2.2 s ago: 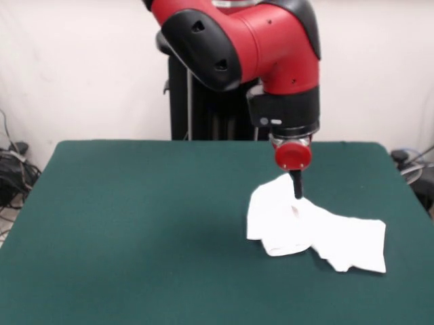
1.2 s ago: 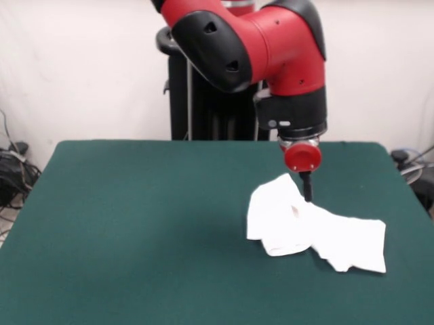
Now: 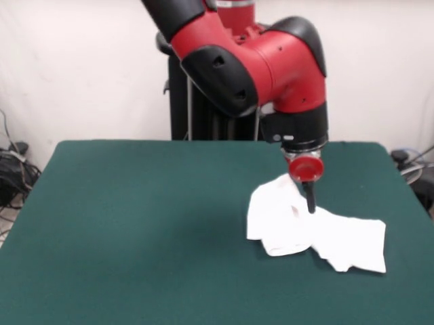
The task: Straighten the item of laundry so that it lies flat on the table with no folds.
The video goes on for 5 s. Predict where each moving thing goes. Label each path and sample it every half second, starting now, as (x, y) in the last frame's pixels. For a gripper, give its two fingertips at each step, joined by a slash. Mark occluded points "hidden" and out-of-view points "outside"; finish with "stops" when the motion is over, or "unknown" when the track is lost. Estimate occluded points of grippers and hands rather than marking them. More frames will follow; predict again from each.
white cloth: (311, 228) (311, 228) (311, 228) (311, 227) (311, 227) (311, 227) (310, 227) (299, 221) (291, 218) stops
gripper: (315, 193)/(316, 205) (313, 192)/(314, 205) (313, 196)/(314, 209) (315, 197)/(315, 210) (315, 202)/(315, 210) (315, 209)/(315, 209) (312, 207)/(312, 207) (292, 192)/(292, 192) (281, 172)/(281, 172) (292, 146)/(292, 146) (300, 137)/(300, 137)

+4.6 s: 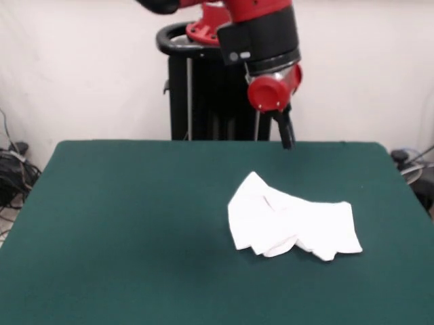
gripper: (294, 140)/(294, 140) (303, 142)/(303, 142) (307, 142)/(307, 142) (261, 121)/(261, 121) (237, 138)/(237, 138) (222, 146)/(222, 146) (185, 146)/(185, 146) (169, 159)/(169, 159) (177, 164)/(177, 164) (204, 162)/(204, 162) (203, 169)/(203, 169)

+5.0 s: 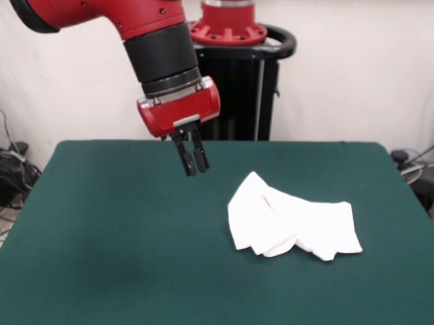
gripper: (203, 169)/(203, 169) (211, 176)/(211, 176) (218, 184)/(218, 184) (224, 189)/(224, 189) (231, 191)/(230, 192) (247, 186)/(227, 198) (252, 187)/(232, 199) (260, 195)/(240, 207) (252, 196)/(233, 208) (237, 200)/(217, 211) (232, 205)/(212, 216)

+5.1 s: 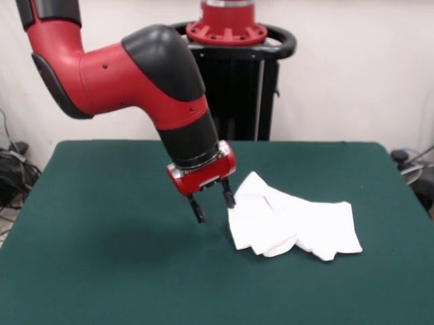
gripper: (232, 205)/(213, 216) (238, 207)/(220, 218) (233, 207)/(215, 218) (236, 208)/(217, 220) (243, 207)/(225, 219) (251, 207)/(234, 219) (262, 207)/(246, 220) (266, 209)/(250, 221) (267, 209)/(251, 221) (266, 209)/(252, 221) (259, 215)/(259, 215)

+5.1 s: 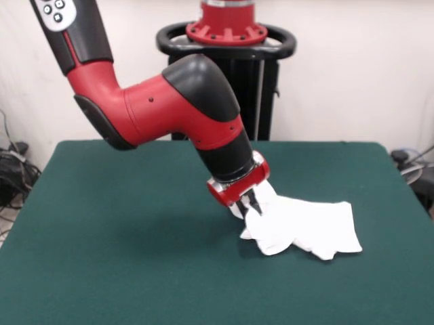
white cloth: (293, 221) (283, 218) (240, 208) (212, 201) (169, 181) (158, 150) (202, 160) (255, 170) (288, 195) (298, 233) (269, 264)
gripper: (259, 215)/(259, 215) (245, 206)/(245, 206) (199, 185)/(199, 185) (181, 172)/(181, 172) (168, 128)/(168, 128) (158, 94)/(158, 94) (210, 111)/(210, 111) (256, 104)/(256, 104) (303, 124)/(303, 124) (304, 181)/(304, 181) (272, 221)/(272, 221)

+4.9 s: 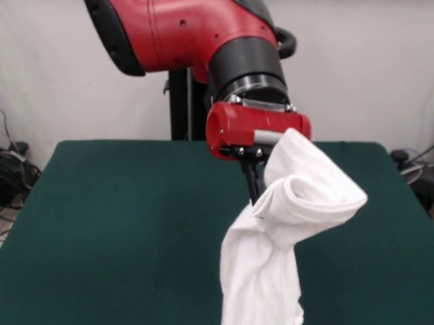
white cloth: (275, 261) (256, 271) (240, 275) (231, 282) (227, 282) (228, 283) (227, 282) (231, 281) (232, 277) (233, 274) (236, 272)
gripper: (277, 214)/(277, 214) (273, 233)/(273, 233) (258, 244)/(258, 244) (249, 254)/(249, 254) (248, 256)/(248, 256) (251, 256)/(251, 256) (248, 254)/(248, 254) (254, 253)/(254, 253) (252, 249)/(252, 249) (256, 241)/(256, 241) (257, 240)/(257, 240)

